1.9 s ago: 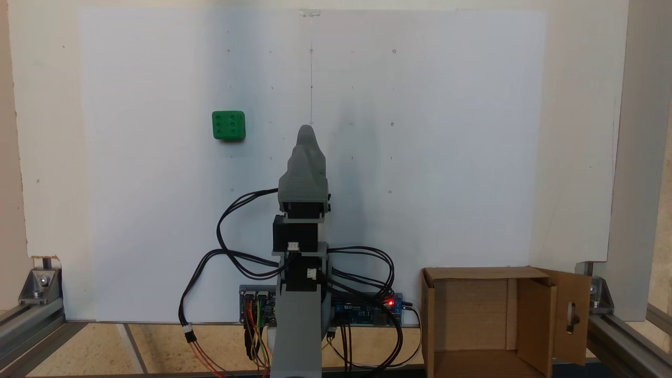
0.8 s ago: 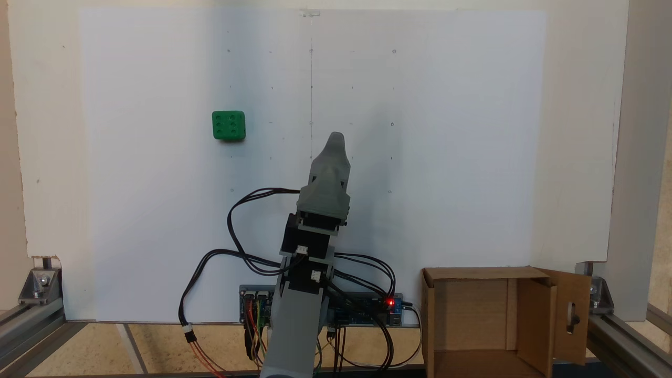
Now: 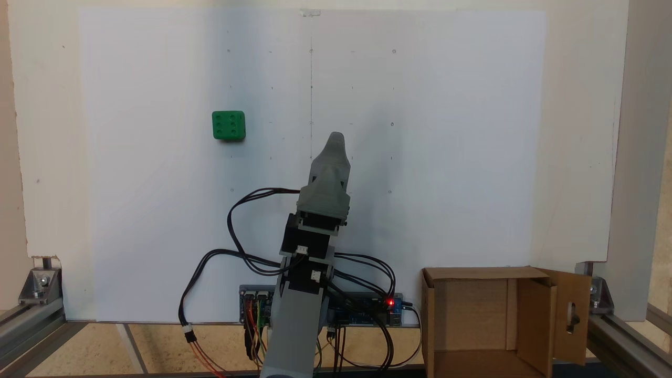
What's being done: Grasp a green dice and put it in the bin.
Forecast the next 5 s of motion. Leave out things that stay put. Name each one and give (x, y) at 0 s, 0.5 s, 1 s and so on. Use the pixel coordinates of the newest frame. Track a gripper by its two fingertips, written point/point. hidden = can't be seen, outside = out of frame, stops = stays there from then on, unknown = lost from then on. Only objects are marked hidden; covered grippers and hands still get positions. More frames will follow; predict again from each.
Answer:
gripper: (329, 170)/(331, 149) (336, 132)/(335, 125) (328, 88)/(322, 108) (299, 103)/(286, 143) (256, 136)/(251, 183) (227, 113)/(222, 160) (226, 110)/(220, 157) (222, 110)/(219, 155) (222, 110)/(218, 153) (225, 105)/(220, 148) (228, 105)/(223, 148)

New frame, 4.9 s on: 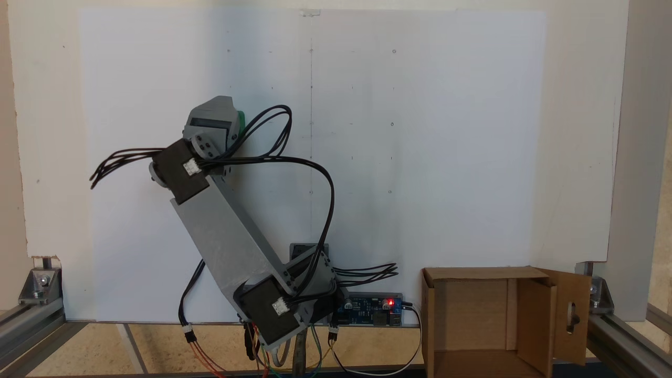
green dice: (229, 126) hidden hidden hidden hidden hidden hidden hidden (403, 163) (490, 316) (490, 331)
gripper: (228, 106)/(223, 148) (230, 105)/(225, 146) (232, 102)/(227, 142) (237, 105)/(231, 144) (238, 102)/(232, 140) (239, 119)/(236, 139) (230, 120)/(226, 141) (246, 124)/(238, 146) (417, 155)/(394, 166) (517, 315)/(489, 312) (511, 352)/(487, 350)

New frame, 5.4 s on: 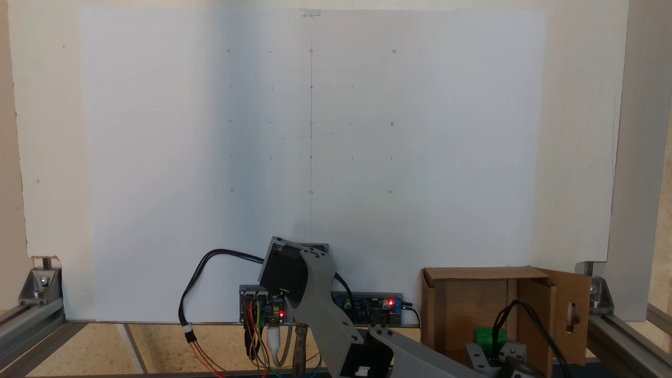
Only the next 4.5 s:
gripper: (511, 346)/(488, 345) (526, 336)/(484, 336) (537, 233)/(487, 242) (373, 112)/(349, 154) (343, 97)/(329, 131) (319, 85)/(310, 97) (318, 100)/(311, 103) (316, 137)/(310, 126) (317, 147)/(311, 139) (319, 147)/(313, 139)

